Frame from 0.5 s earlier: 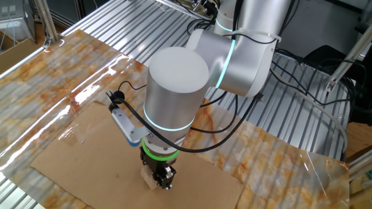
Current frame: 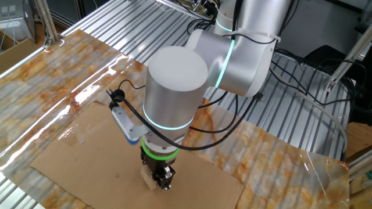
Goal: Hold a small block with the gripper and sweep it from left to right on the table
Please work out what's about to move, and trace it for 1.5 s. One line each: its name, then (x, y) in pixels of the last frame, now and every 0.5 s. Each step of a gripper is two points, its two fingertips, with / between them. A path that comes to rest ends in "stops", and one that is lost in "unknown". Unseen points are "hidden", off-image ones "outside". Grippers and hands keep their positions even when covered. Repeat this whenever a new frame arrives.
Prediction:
gripper: (160, 184)/(149, 169) (163, 185)/(150, 165) (165, 186)/(152, 164) (169, 178)/(155, 150)

